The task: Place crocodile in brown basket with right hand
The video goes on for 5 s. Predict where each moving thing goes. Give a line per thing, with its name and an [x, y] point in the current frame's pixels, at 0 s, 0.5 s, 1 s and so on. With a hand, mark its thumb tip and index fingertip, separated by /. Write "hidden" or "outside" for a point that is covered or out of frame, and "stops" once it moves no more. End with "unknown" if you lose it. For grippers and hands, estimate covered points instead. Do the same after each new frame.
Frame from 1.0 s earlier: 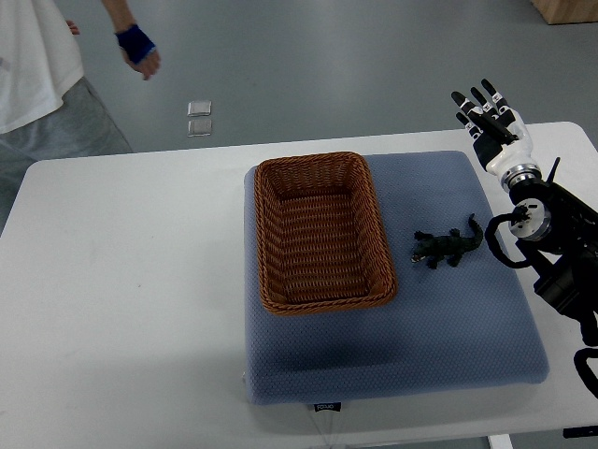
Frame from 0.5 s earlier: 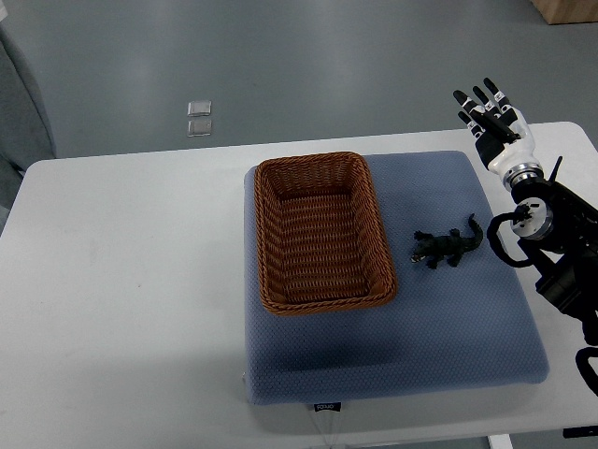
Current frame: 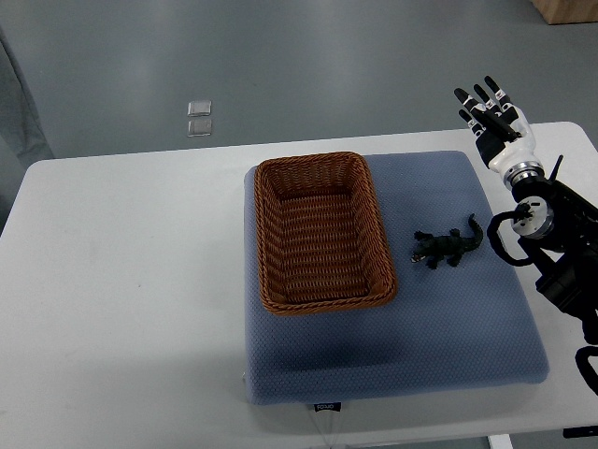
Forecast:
dark toy crocodile: [448, 245] [448, 245] [448, 245] [448, 245] [448, 245] [448, 245] [448, 245] [448, 250] [449, 237] [433, 179] [363, 167]
right robot hand: [458, 92]/[488, 79] [461, 80]/[492, 62] [449, 93]/[476, 55] [448, 149]/[453, 98] [461, 221]/[433, 170] [466, 268]/[420, 217] [465, 263]/[425, 231] [461, 261]/[430, 238] [462, 247]/[432, 225] [449, 189]/[418, 164] [381, 177]/[349, 153]

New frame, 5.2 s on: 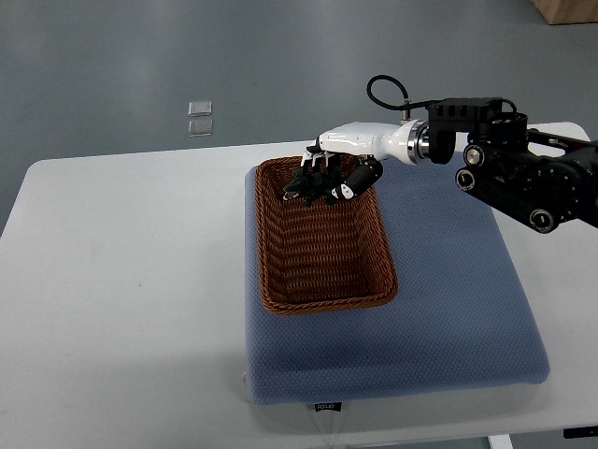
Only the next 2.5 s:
dark toy crocodile: [317, 183] [311, 208] [307, 227] stops
right robot hand: [335, 194]/[303, 170] [335, 215]/[298, 187] [345, 222]/[309, 190] [395, 168]/[384, 137] [444, 113]/[459, 85] [474, 80]/[504, 53]

